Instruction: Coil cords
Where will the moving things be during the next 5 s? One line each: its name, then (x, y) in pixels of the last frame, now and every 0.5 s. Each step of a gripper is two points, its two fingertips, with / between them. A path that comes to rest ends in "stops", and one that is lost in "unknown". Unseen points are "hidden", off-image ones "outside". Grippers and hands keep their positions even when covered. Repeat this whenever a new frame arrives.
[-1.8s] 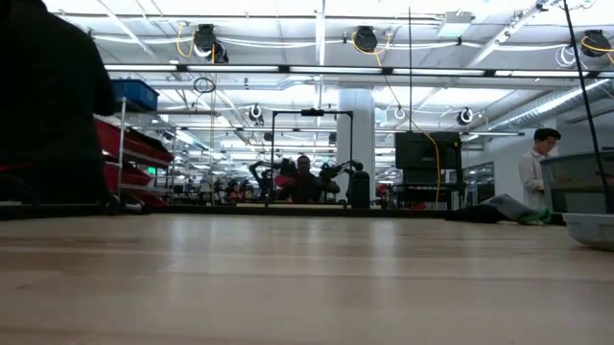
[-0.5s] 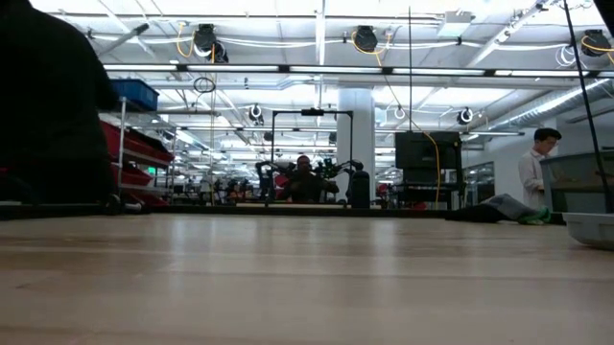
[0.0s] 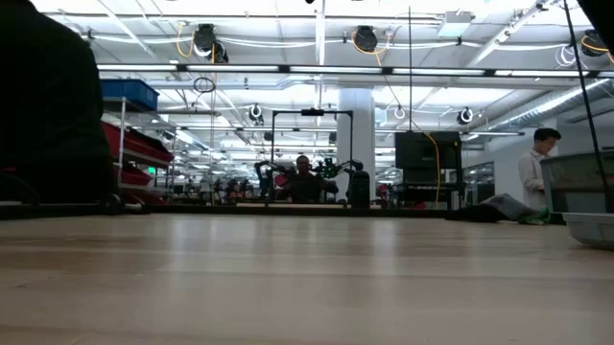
white cord: hidden hidden hidden (104, 140) (116, 145) (130, 162) (143, 179) (149, 182) (153, 182) (156, 182) (121, 111)

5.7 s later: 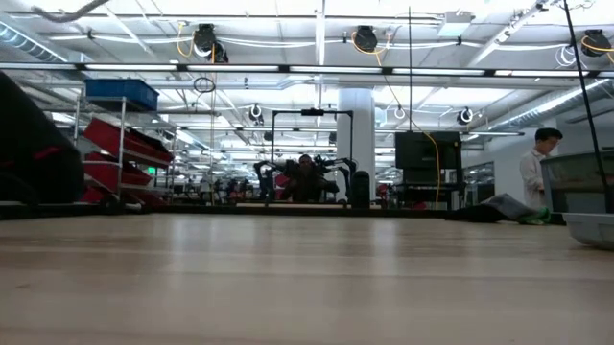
white cord: (72, 11) (155, 44) (111, 48) (158, 69) (128, 74) (79, 93) (134, 114) (150, 118) (201, 123) (252, 128) (261, 125)

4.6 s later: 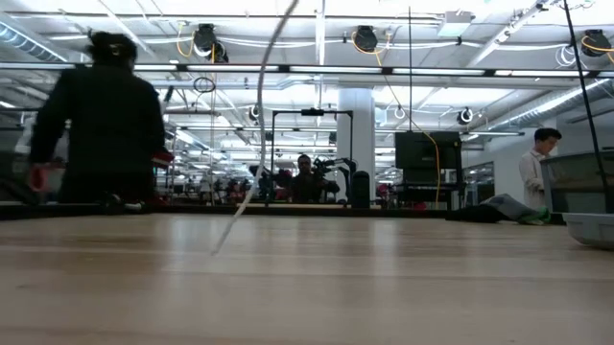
white cord: (262, 129) (261, 124) (204, 127) (132, 132) (104, 134) (105, 134) (105, 138) (104, 144) hidden hidden hidden
right gripper: outside outside outside (137, 149)/(141, 168) (139, 154)/(144, 170) (141, 163)/(148, 174) (135, 163)/(142, 171) (123, 155)/(129, 163) outside outside outside

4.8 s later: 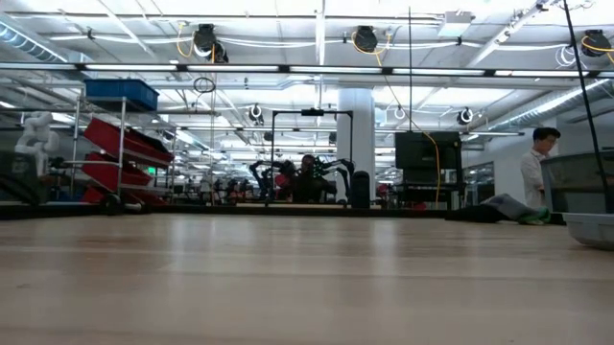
white cord: hidden hidden hidden hidden (173, 160) (173, 156) (173, 153) (206, 134) (200, 13) (227, 32) (247, 46)

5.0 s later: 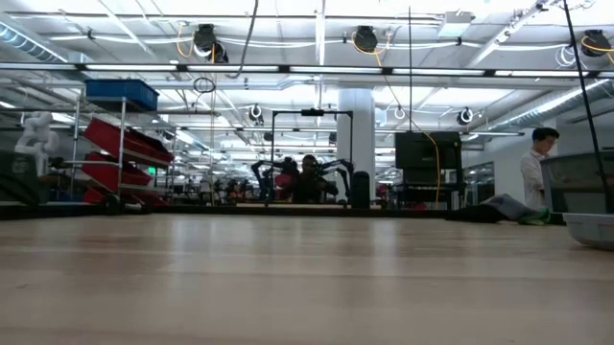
white cord: (247, 46) (195, 58) (168, 48) (46, 37) (143, 66) (79, 133) (42, 165) (45, 145) (48, 125) (65, 120) (82, 115)

